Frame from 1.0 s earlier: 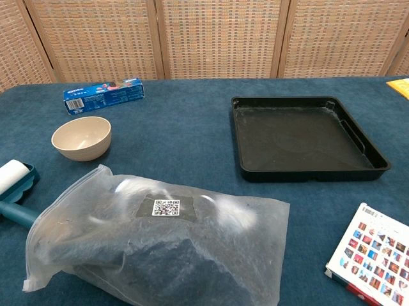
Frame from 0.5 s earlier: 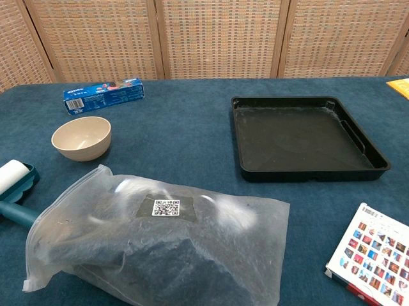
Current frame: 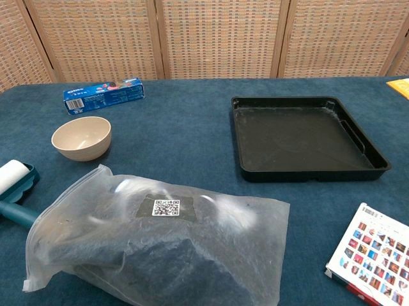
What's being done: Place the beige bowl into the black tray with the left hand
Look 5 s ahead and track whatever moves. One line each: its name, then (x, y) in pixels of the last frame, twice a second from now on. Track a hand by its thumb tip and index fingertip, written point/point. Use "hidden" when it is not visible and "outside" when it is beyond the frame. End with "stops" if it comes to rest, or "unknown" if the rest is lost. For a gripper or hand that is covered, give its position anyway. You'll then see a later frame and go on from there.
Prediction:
beige bowl: (82, 138) (82, 138) (82, 138) (82, 138) (82, 138) (82, 138) (81, 136) (87, 126) (111, 107) (166, 86) (235, 71)
left robot hand: outside outside outside (19, 140)/(36, 111) (48, 153)/(61, 133) (60, 160)/(68, 144) (64, 158)/(69, 145) (72, 143)/(75, 133) (95, 124)/(98, 114) (149, 101)/(153, 91) (216, 85)/(220, 75)

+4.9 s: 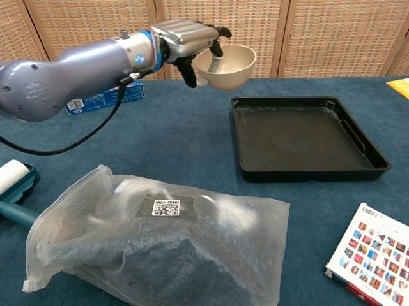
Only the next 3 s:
beige bowl: (226, 67) (271, 88) (300, 112) (297, 129) (288, 133) stops
left robot hand: (207, 81)/(212, 71) (249, 99)/(255, 90) (279, 120)/(285, 113) (275, 136)/(281, 130) (260, 145)/(278, 130) (239, 102)/(266, 54) (226, 76)/(258, 8)

